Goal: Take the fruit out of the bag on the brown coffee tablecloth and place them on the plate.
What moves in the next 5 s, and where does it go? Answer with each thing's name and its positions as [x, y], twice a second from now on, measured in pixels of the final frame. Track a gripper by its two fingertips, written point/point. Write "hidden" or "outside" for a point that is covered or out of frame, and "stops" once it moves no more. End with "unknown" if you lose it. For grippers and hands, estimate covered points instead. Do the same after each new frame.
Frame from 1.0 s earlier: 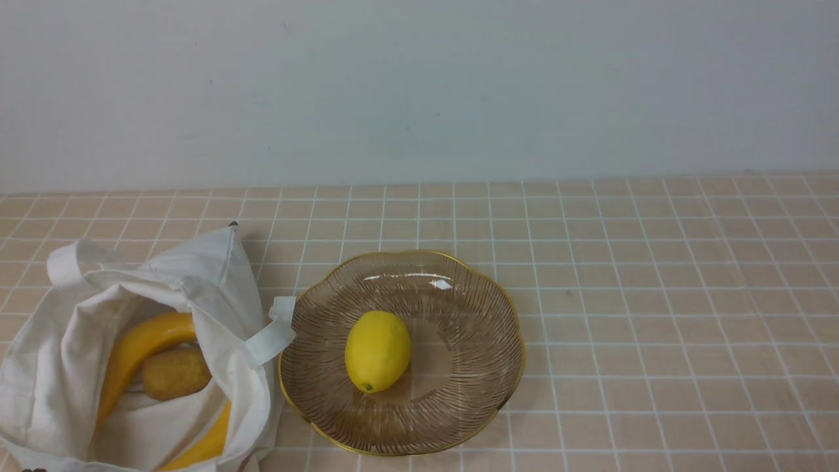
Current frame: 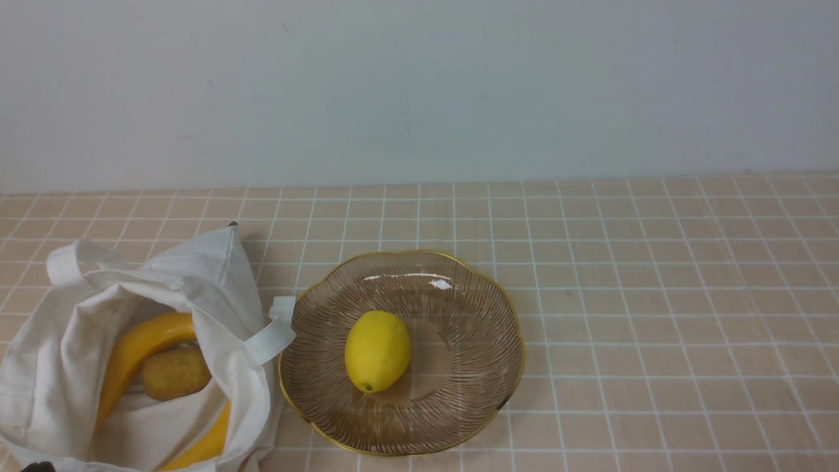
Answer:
brown kiwi: [176, 372] [176, 372] [176, 372] [176, 372] [176, 372] [175, 372] [174, 371] [160, 357] [185, 305] [366, 346] [410, 376]
yellow lemon: [378, 351] [378, 351] [378, 351] [378, 351] [378, 351] [378, 351] [378, 351] [378, 351] [378, 351] [378, 351] [378, 329]
robot's left gripper: outside outside outside [134, 408]/[134, 408] [148, 358]/[175, 371] [151, 355]/[199, 381] [158, 366]/[199, 390] [126, 353]/[172, 378] [148, 309]/[201, 330] [338, 340]/[374, 378] [386, 372]/[428, 397]

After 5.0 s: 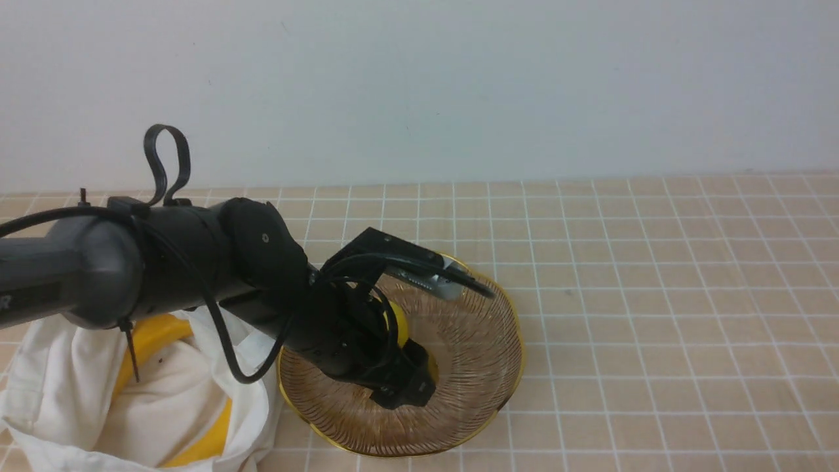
brown kiwi: [410, 376] [413, 386] [415, 395] stops
robot's left gripper: [386, 372]/[428, 397] [385, 338]/[440, 367] [160, 119]/[161, 119] outside outside outside outside outside stops

